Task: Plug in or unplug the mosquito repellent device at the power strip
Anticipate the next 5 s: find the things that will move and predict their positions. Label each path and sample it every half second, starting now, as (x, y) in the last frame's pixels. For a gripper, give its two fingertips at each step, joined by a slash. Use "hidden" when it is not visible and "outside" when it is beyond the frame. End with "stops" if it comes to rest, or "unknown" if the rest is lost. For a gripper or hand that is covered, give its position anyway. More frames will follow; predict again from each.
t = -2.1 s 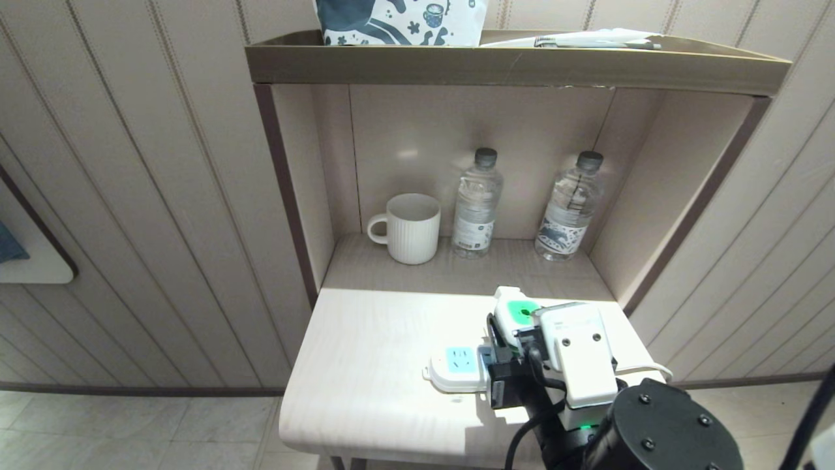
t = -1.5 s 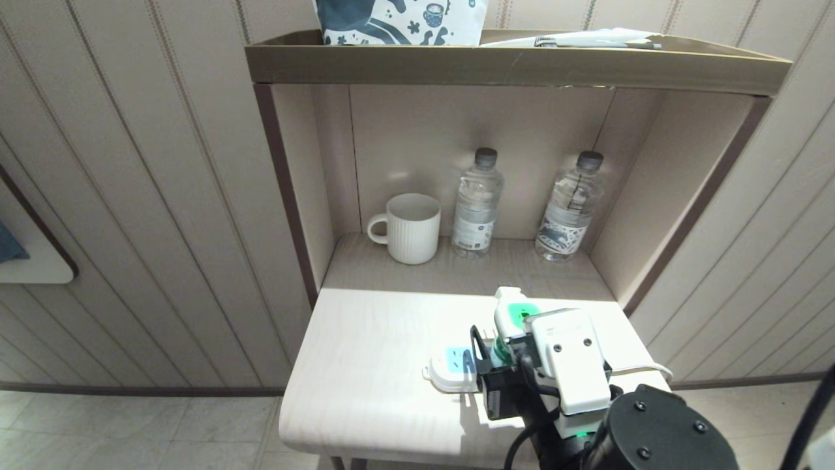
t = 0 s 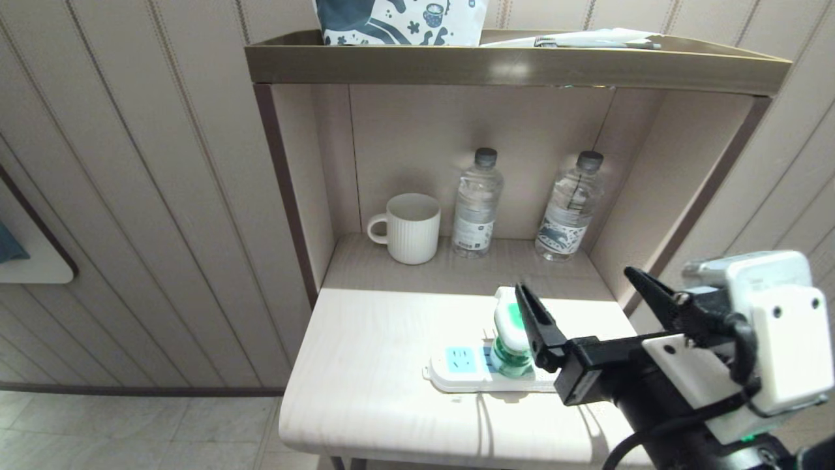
robot's right gripper: (516, 290)/(628, 273) (647, 256)/(701, 248) outside outside outside outside outside outside outside stops

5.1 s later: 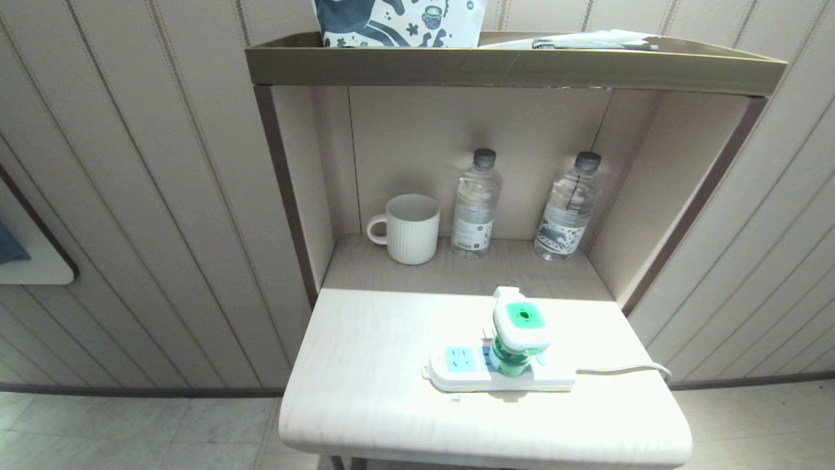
robot's right gripper: outside outside outside outside outside outside outside outside (798, 303)/(799, 301) (690, 323)/(691, 321) (650, 306)/(652, 305)

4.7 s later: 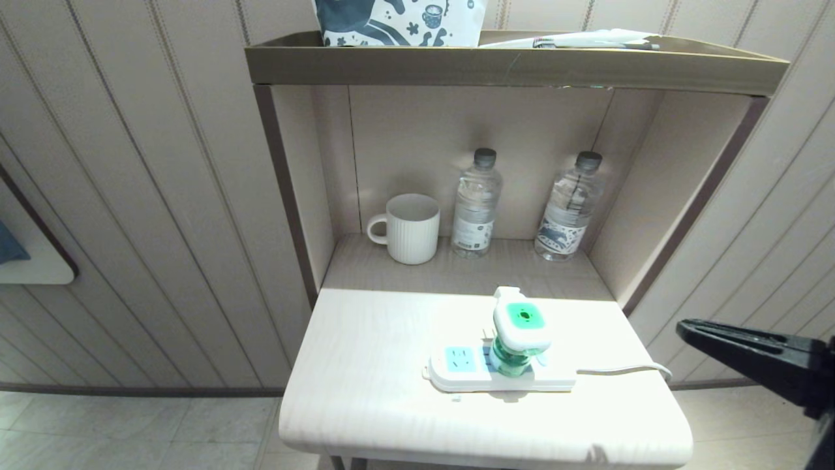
robot's right gripper: (668, 330)/(670, 327) (629, 287)/(632, 287) (578, 292)/(590, 291) (532, 273)/(601, 269) (497, 288)/(588, 279) (481, 298)/(577, 287) (471, 308)/(568, 296) (471, 310)/(568, 298) (467, 314)/(562, 301) stops

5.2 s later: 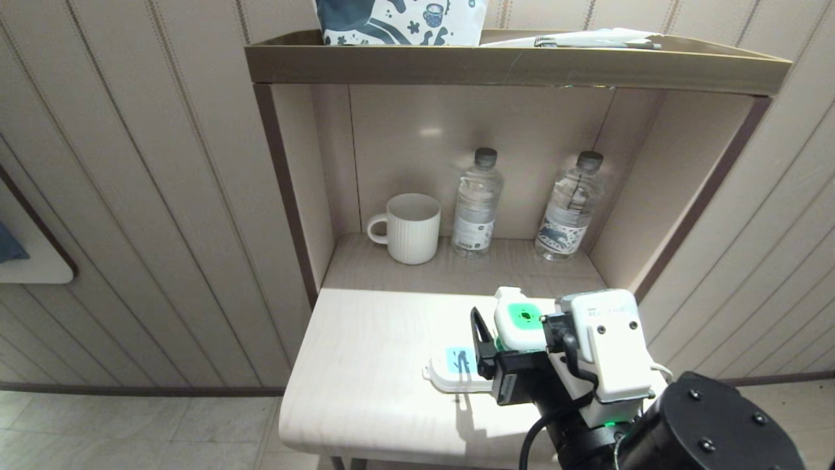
white and green mosquito repellent device: (519, 333) (519, 333) (519, 333) (519, 333) (519, 333) (519, 333) (519, 333) (519, 333) (519, 333) (521, 330) (525, 303)
robot's right gripper: (469, 316)/(561, 303) (470, 315)/(562, 305) (471, 319)/(562, 310) (467, 315)/(558, 306) (467, 309)/(558, 301) (467, 308)/(558, 299) (467, 305)/(558, 297) (466, 309)/(556, 301) (477, 308)/(543, 302) (489, 306)/(536, 302) (490, 280)/(539, 274)

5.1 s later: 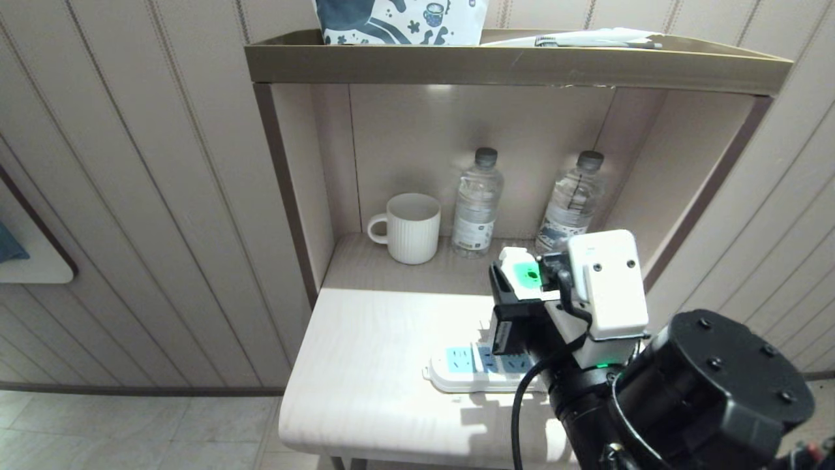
white and green mosquito repellent device: (526, 294) (566, 288) (635, 316) (696, 365) (746, 422) (738, 418) (730, 414) (721, 411) (712, 413) (704, 415) (677, 410)
robot's right gripper: (491, 268)/(541, 263) (523, 262)/(578, 247) (572, 282)/(625, 253) (664, 407)/(696, 363) (702, 445)/(726, 391) (677, 434)/(704, 386) (676, 432)/(703, 384) (665, 420)/(695, 374) (667, 426)/(697, 381) (661, 430)/(692, 385) (633, 420)/(665, 379)

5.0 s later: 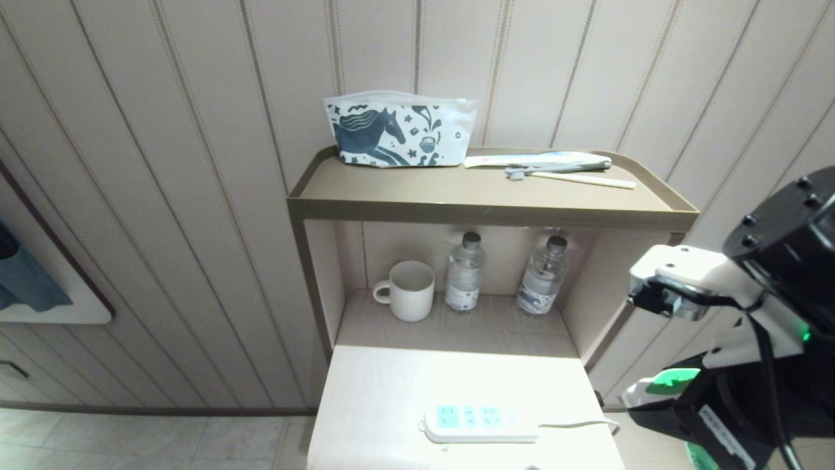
white and green mosquito repellent device: (677, 410) (663, 413) (645, 416) (601, 412) (535, 410) (514, 412) (512, 415) (510, 418) stops
robot's right gripper: (633, 420)/(665, 379) (627, 429)/(658, 388) (611, 429)/(638, 386) (552, 403)/(580, 366) (471, 395)/(508, 378) (475, 404)/(510, 391) (481, 408)/(516, 399) (479, 415)/(514, 406) (480, 418)/(513, 409) (477, 420)/(509, 411) (473, 416)/(505, 407)

